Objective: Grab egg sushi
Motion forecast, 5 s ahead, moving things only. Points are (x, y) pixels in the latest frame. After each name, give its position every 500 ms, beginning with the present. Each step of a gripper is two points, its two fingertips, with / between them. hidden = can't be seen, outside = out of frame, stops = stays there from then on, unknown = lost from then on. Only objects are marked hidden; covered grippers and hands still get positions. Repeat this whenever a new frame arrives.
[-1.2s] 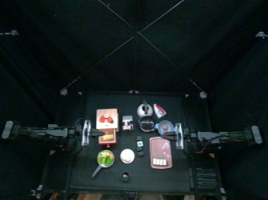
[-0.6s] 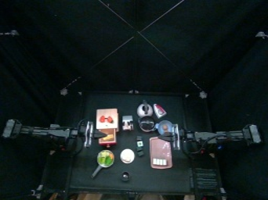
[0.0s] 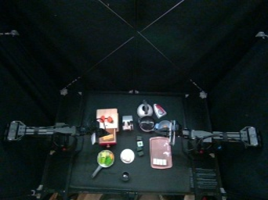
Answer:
robot's left gripper: (110, 134)/(110, 134) (111, 130)/(111, 137) (111, 131)/(112, 139) stops
robot's right gripper: (157, 132)/(157, 132) (157, 124)/(157, 124) stops

